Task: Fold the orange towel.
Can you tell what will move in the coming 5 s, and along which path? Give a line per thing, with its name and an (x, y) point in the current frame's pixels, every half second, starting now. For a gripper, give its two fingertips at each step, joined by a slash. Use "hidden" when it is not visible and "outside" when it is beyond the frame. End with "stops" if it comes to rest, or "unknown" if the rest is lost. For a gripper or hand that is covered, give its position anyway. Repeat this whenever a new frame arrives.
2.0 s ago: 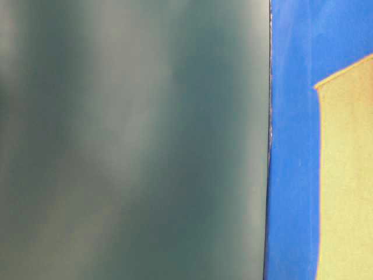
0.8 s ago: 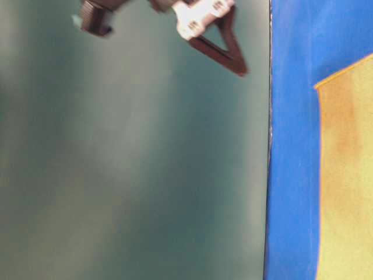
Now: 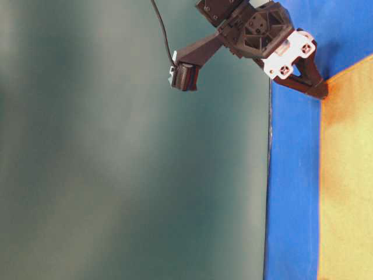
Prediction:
orange towel: (348, 174) (347, 174) (343, 172) (335, 172) (356, 154) (369, 96) (369, 59) (369, 59) (369, 59) (370, 62) (371, 69)
right gripper: (324, 99)/(328, 91) (322, 96)/(323, 93) (306, 94)/(308, 91) (296, 94)/(298, 91) (342, 64)/(345, 61) (371, 32)/(372, 29) (372, 19)/(372, 17) (356, 31)/(364, 34) (339, 62)/(352, 52) (367, 63)/(362, 64) (371, 65)/(369, 64)

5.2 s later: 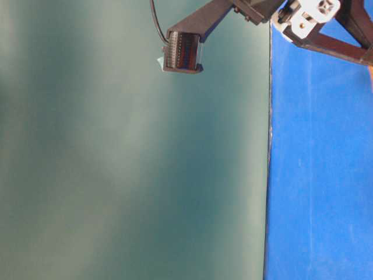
orange towel: (371, 73) (371, 146) (322, 158) (306, 156) (301, 139) (296, 116) (302, 87) (315, 52) (327, 49) (334, 91) (333, 101)
right gripper: (372, 66)/(372, 64) (372, 64)/(372, 61) (291, 58)/(293, 54) (250, 62)/(253, 58) (228, 86)/(230, 82) (206, 115)/(208, 112) (202, 110)/(204, 107) (212, 79)/(214, 76) (231, 80)/(233, 77) (255, 124)/(257, 121) (256, 133)/(259, 129)
left gripper: outside outside outside outside outside (227, 82)/(235, 88) (243, 61)/(252, 66) (272, 24)/(282, 26) (311, 33)/(321, 35) (351, 101)/(361, 107) (350, 120)/(371, 127)

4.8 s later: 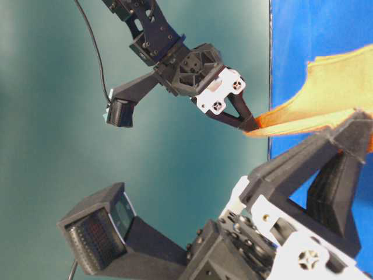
orange towel: (332, 98) (335, 108) (337, 125) (338, 128) (338, 128) (338, 128) (338, 128) (338, 128) (338, 128) (335, 127) (326, 124)
right gripper: (256, 131)/(259, 128) (255, 136)/(259, 132) (225, 104)/(229, 101) (195, 51)/(201, 47) (185, 16)/(193, 10) (199, 34)/(206, 28) (264, 82)/(269, 78) (315, 89)/(318, 84) (317, 86)/(319, 82) (309, 84)/(312, 81) (289, 81)/(291, 77)
left gripper: (360, 112)/(369, 118) (331, 134)/(372, 146) (260, 220)/(276, 229) (184, 257)/(197, 267) outside (185, 242)/(195, 248) (250, 186)/(258, 191) (302, 170)/(308, 174) (311, 167)/(315, 170) (304, 167)/(307, 169) (284, 166)/(288, 169)

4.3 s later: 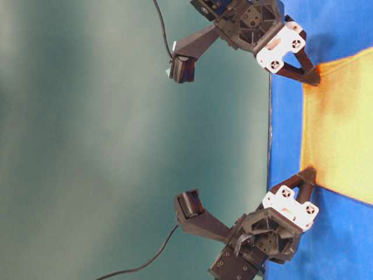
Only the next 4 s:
orange towel: (338, 128) (329, 125) (321, 123) (312, 120) (341, 109) (358, 115) (357, 110) stops
right gripper: (317, 85)/(319, 82) (297, 82)/(299, 79) (276, 79)/(279, 75) (256, 75)/(258, 72) (317, 44)/(320, 40) (372, 38)/(372, 34) (372, 17)/(372, 28) (310, 52)/(326, 42) outside
left gripper: (311, 167)/(315, 170) (291, 166)/(295, 169) (271, 165)/(276, 168) (251, 165)/(257, 167) (329, 184)/(336, 188) (372, 201)/(372, 206) (372, 200)/(372, 217) (312, 208)/(335, 223) outside

